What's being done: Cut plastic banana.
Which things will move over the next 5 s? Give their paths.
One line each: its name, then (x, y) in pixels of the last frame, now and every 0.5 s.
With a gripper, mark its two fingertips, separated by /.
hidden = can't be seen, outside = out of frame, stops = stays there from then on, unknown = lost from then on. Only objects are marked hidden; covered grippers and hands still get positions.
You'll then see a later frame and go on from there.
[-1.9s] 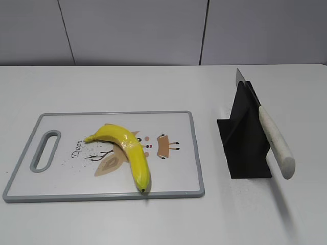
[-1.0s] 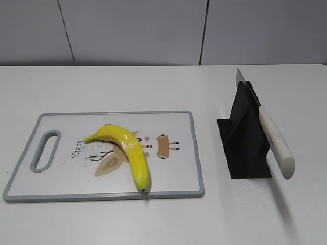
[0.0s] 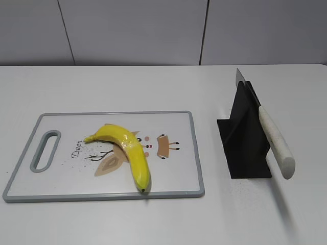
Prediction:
white-handled knife: (264, 119) (264, 119) (264, 119) (264, 119) (264, 119) (264, 119) (264, 119) (271, 108) (267, 81) (262, 54) (217, 58)
robot's right gripper: outside outside outside (287, 129)/(318, 127) (268, 143)/(297, 141) (260, 160)/(280, 159) (262, 159)/(272, 159) (270, 139)/(281, 140) (280, 118)/(290, 119) (271, 71)/(281, 71) (238, 78)/(243, 73)

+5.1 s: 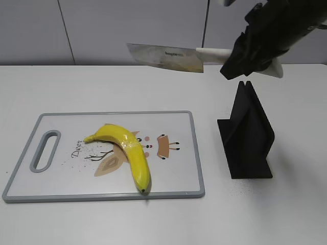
white-handled knife: (204, 60) (169, 91) (157, 103) (151, 108) (149, 109) (153, 107) (154, 107) (155, 107) (155, 108) (157, 101) (163, 103)
robot's left gripper: outside outside outside/(7, 124) (69, 92)/(71, 120) (81, 115)/(81, 138) (90, 127)/(90, 127) (98, 140)/(98, 140) (103, 156)/(103, 156) (93, 132)/(93, 132) (88, 119)/(88, 119) (94, 100)/(93, 131)
robot's right gripper: (226, 75)/(231, 70) (205, 93)/(205, 86) (200, 101)/(198, 94) (193, 107)/(191, 100) (190, 109)/(189, 103) (192, 107)/(190, 101) (196, 127)/(194, 121) (195, 144)/(193, 139) (197, 119)/(195, 113) (200, 109)/(198, 103) (200, 108)/(198, 102)

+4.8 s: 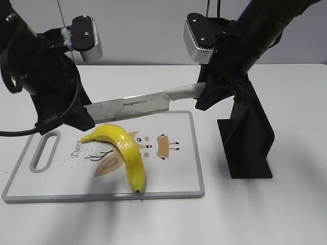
white-handled knife: (158, 102) (171, 103) (199, 83) (227, 64) (261, 57) (286, 63) (286, 74) (276, 91) (269, 106) (264, 119) (264, 119)
robot's left gripper: (93, 108)/(92, 130) (79, 74)/(88, 101) outside/(13, 87) outside outside outside outside stops
robot's right gripper: (200, 108)/(198, 102) (206, 102)/(205, 96) (221, 87)/(226, 83) (236, 81)/(244, 80) (273, 78)/(283, 79) (293, 81)/(304, 82) (294, 85)/(305, 86) (278, 107)/(288, 107) (275, 119)/(285, 120) (258, 122)/(295, 123) (292, 124)/outside

